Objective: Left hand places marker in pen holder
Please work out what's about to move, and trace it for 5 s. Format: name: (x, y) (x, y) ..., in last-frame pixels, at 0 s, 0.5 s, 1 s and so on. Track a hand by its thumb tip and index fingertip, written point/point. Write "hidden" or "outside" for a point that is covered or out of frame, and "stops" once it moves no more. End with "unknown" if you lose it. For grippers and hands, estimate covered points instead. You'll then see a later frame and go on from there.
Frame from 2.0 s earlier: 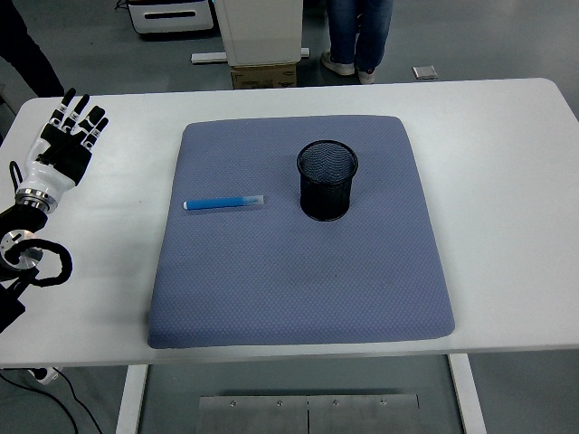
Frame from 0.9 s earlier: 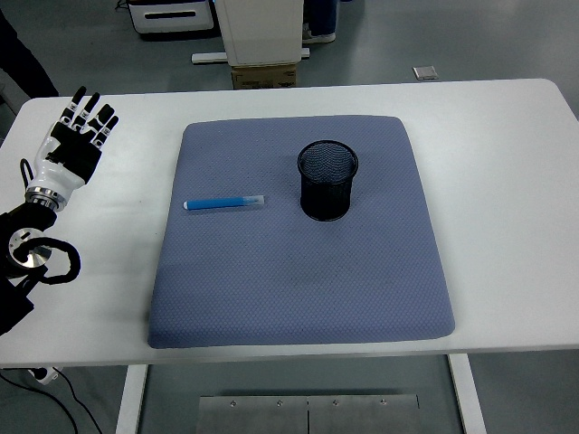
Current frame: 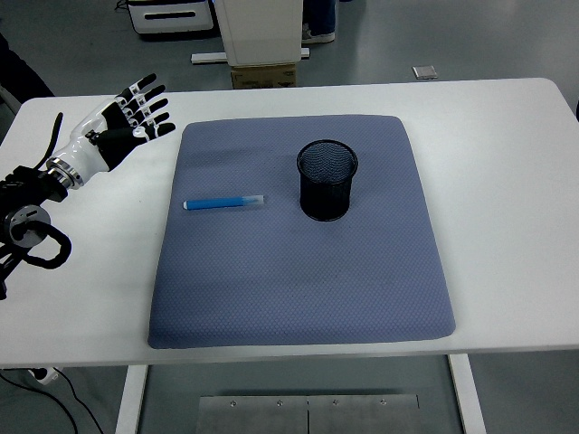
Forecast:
black and white robot hand: (174, 127)/(154, 76) (216, 178)/(221, 111) (218, 202)/(241, 131) (216, 194)/(242, 123) (208, 210)/(244, 143) (206, 223)/(252, 162) (215, 225)/(265, 167) (207, 227)/(259, 175) (202, 229)/(254, 181) (204, 232)/(248, 196) (208, 230)/(243, 207)

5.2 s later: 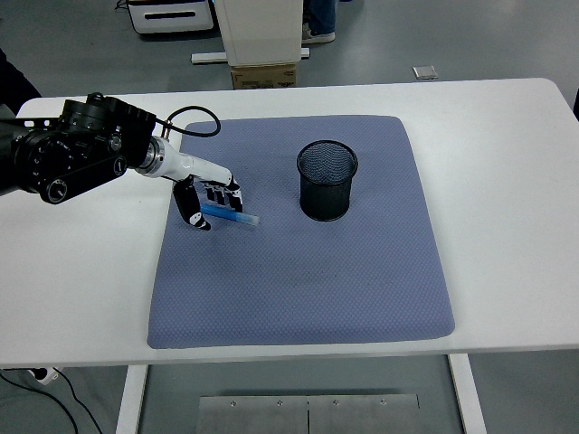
blue marker: (222, 212) (221, 214) (221, 215) (220, 215) (222, 210) (224, 205) (227, 198) (231, 193) (235, 178) (249, 162) (272, 146)
black and white robot hand: (210, 228)/(241, 211) (213, 227)/(239, 213) (216, 223)/(236, 214) (217, 220)/(234, 214) (219, 214)/(235, 210) (221, 208)/(237, 205) (225, 202)/(241, 198) (231, 196)/(246, 193) (235, 182)/(251, 177) (249, 166)/(264, 160) (272, 150)/(286, 142)

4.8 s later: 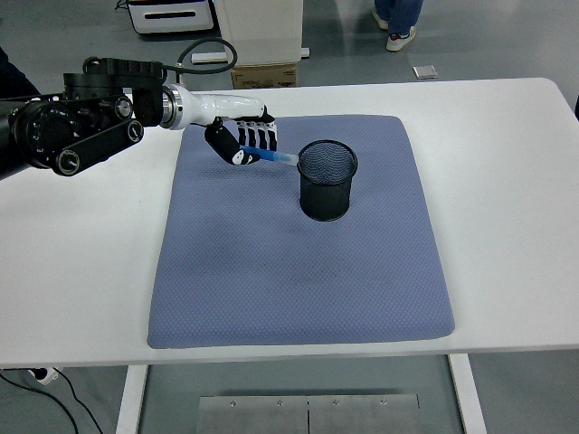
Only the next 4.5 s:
blue marker: (259, 153) (290, 136) (326, 137) (349, 143) (360, 145) (325, 181) stops
black and white robot hand: (259, 157)/(273, 150) (290, 141)/(304, 132) (325, 141)/(340, 130) (345, 149)/(360, 135) (356, 152)/(368, 135) (357, 156)/(380, 94) (317, 119)/(319, 40) (238, 107)/(216, 48) (177, 105)/(141, 57) (146, 112)/(106, 74)

